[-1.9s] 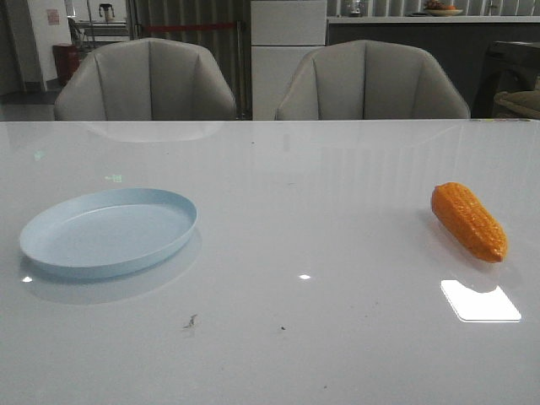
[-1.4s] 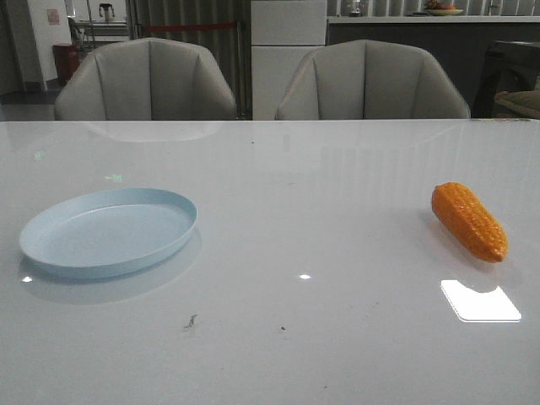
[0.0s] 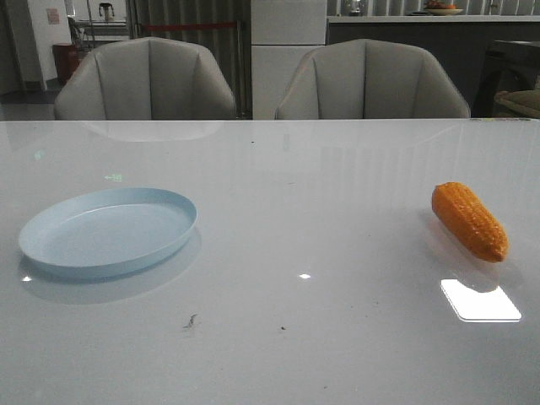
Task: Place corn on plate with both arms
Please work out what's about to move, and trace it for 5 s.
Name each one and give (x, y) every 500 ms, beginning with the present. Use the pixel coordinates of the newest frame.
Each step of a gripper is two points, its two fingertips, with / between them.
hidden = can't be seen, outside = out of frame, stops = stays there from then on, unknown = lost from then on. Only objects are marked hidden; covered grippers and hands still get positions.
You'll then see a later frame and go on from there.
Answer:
light blue plate: (108, 233) (108, 233) (108, 233) (108, 233) (108, 233) (108, 233) (108, 233) (108, 233) (108, 229) (112, 221) (194, 173)
robot's left gripper: outside outside outside outside outside outside/(13, 149) (5, 227)/(47, 226) (12, 246)/(53, 245) (30, 248)/(43, 247) (30, 219)/(41, 219) (119, 162)/(128, 160)

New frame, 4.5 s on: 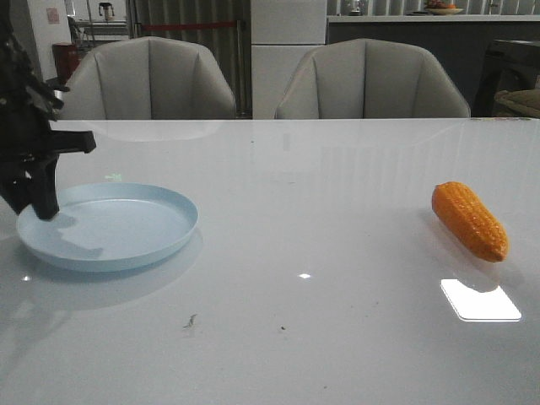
light blue plate: (108, 226) (184, 170) (287, 217) (266, 250) (262, 256) stops
robot's left gripper: (27, 228)/(39, 227) (107, 161)/(117, 159) (214, 215)/(224, 215) (190, 225)/(200, 227) (177, 223)/(208, 229) (179, 171)/(212, 178) outside outside outside outside outside
robot's right gripper: outside outside outside outside outside outside outside outside outside (532, 118)/outside (454, 122)/(497, 125)

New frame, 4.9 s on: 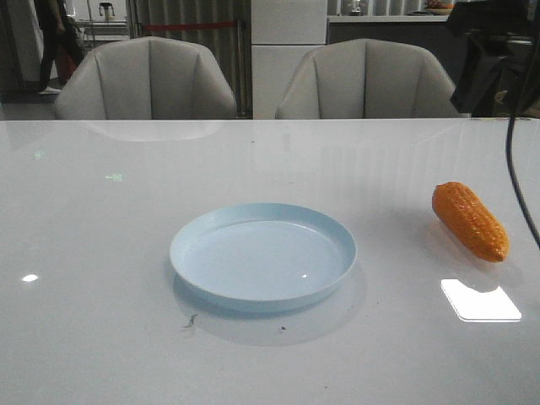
orange corn cob: (469, 221) (469, 221) (474, 219) (479, 217) (476, 203) (396, 135) (299, 162) (277, 216) (271, 235) stops
robot's right gripper: (463, 111)/(506, 115) (438, 176)/(479, 178) (445, 217)/(486, 217) (441, 219)/(482, 219) (441, 216)/(479, 215) (366, 126)/(401, 125) (251, 170)/(287, 165) (240, 240)/(277, 231) (234, 244)/(276, 235) (235, 130)/(280, 127) outside

